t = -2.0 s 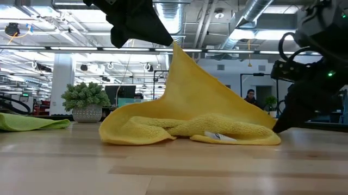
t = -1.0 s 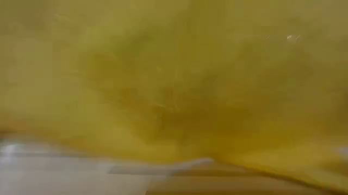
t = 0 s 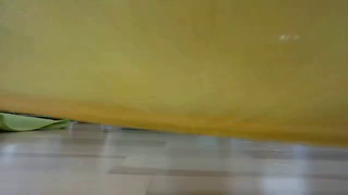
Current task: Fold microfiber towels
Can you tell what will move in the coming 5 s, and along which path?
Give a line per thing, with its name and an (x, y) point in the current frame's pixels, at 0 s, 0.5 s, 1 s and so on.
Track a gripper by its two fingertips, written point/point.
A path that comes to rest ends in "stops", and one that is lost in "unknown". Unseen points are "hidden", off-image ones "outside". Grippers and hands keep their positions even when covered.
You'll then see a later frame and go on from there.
yellow microfiber towel: (179, 62) (191, 94) (195, 107) (192, 109) (189, 111) (186, 119) (192, 127) (202, 127) (215, 129) (217, 129) (222, 130)
robot's left gripper: outside (118, 38)/(118, 38) (118, 53)/(118, 53) (107, 56)/(107, 56) (129, 53)/(129, 53) (112, 72)/(112, 72) (96, 103)/(96, 103) (90, 106)/(90, 106) (90, 119)/(90, 119) (95, 100)/(86, 105) (110, 111)/(103, 118)
robot's right gripper: outside (290, 56)/(290, 57) (266, 69)/(265, 70) (287, 110)/(286, 110) (251, 85)/(251, 84) (275, 108)/(274, 108) (297, 125)/(296, 125) (303, 105)/(302, 105) (323, 108)/(321, 108) (325, 107)/(322, 107) (330, 103)/(327, 103)

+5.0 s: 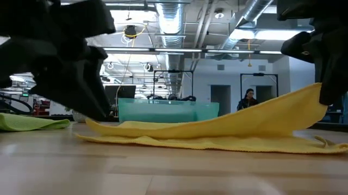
yellow microfiber towel: (222, 130) (228, 129) (233, 129) (241, 135) (239, 142) (239, 142) (237, 141) (235, 139) (234, 138) stops
robot's left gripper: (110, 111)/(103, 118) (107, 124)/(102, 131) (107, 124)/(102, 131) (127, 104)/(126, 109) (120, 124)/(120, 130) (112, 119)/(113, 125) (115, 121)/(111, 128) (132, 106)/(130, 109) (126, 111)/(113, 115) (133, 134)/(120, 147) (130, 130)/(121, 137)
robot's right gripper: (330, 103)/(327, 103) (335, 93)/(333, 93) (347, 88)/(343, 88) outside outside outside outside (284, 121)/(283, 119) (247, 100)/(247, 99) (247, 88)/(247, 87) (249, 88)/(249, 87)

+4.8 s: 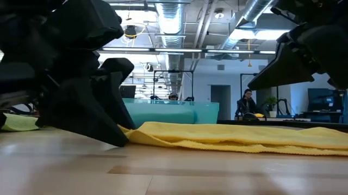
yellow microfiber towel: (234, 138) (228, 139) (228, 139) (224, 137) (221, 136) (222, 139) (222, 139) (223, 139) (223, 129) (222, 132) (218, 125)
robot's left gripper: (133, 138)/(124, 146) (135, 122)/(117, 134) (127, 132)/(119, 138) (143, 103)/(143, 103) (120, 99)/(120, 99) (122, 109)/(122, 109) (123, 109)/(123, 109) (125, 110)/(125, 110) (129, 84)/(129, 84) (107, 93)/(107, 93) (137, 56)/(137, 56)
robot's right gripper: (249, 88)/(249, 87) (250, 89)/(250, 89) (250, 89)/(250, 89) (250, 89)/(250, 89) (250, 90)/(250, 89) (341, 67)/(326, 71) outside outside outside outside (299, 73)/(299, 72)

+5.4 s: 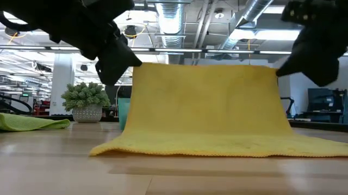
yellow microfiber towel: (215, 116) (221, 123) (226, 129) (232, 136) (234, 141) (236, 141) (239, 141) (242, 141) (241, 141) (204, 139) (180, 138)
robot's left gripper: (139, 62)/(139, 62) (123, 93)/(123, 93) (122, 112)/(122, 112) (124, 104)/(124, 104) (123, 119)/(122, 120) (146, 80)/(130, 84) (140, 153)/(132, 161) (138, 105)/(133, 109) (164, 121)/(165, 124) (114, 129)/(114, 133) (114, 123)/(114, 126)
robot's right gripper: (278, 74)/(278, 74) (325, 104)/(324, 104) outside outside outside outside outside outside (320, 134)/(319, 133) (268, 135)/(268, 134) (240, 125)/(240, 125)

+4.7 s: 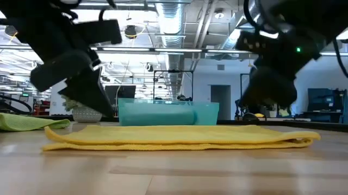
yellow microfiber towel: (181, 137) (179, 139) (169, 140) (161, 142) (167, 146) (166, 152) (182, 155) (203, 157) (223, 159) (217, 164) (212, 159)
robot's left gripper: (111, 113)/(111, 116) (108, 141)/(107, 142) (126, 125)/(126, 125) (106, 127)/(106, 128) (98, 131)/(91, 138) (120, 109)/(109, 115) (134, 128)/(119, 133) (168, 100)/(171, 105) (167, 130)/(169, 135) (173, 127)/(175, 130) (172, 120)/(174, 123)
robot's right gripper: (240, 107)/(240, 107) (235, 132)/(235, 131) (237, 117)/(237, 117) (242, 134)/(242, 133) (243, 134)/(243, 134) (231, 100)/(231, 99) (221, 123)/(221, 123) (215, 125)/(215, 125) (274, 150)/(271, 149) (210, 126)/(210, 126) (219, 120)/(219, 119)

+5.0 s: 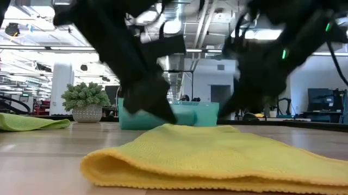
yellow microfiber towel: (212, 159) (212, 159) (214, 159) (220, 163) (218, 166) (222, 166) (227, 166) (233, 165) (242, 165) (226, 92) (219, 122)
robot's left gripper: (172, 120)/(174, 123) (168, 121)/(165, 125) (170, 109)/(167, 112) (181, 76)/(180, 73) (200, 78)/(198, 76) (187, 108)/(186, 110) (186, 109)/(185, 111) (182, 112)/(182, 114) (164, 128)/(164, 130) (153, 122)/(152, 125) (135, 105)/(134, 110)
robot's right gripper: (219, 120)/(219, 119) (242, 76)/(227, 77) outside/(217, 155) (331, 179)/(299, 165) (309, 194)/(232, 152) (289, 181)/(257, 164) outside/(247, 129) outside/(298, 185) outside (213, 37)/(211, 39) (192, 105)/(191, 105)

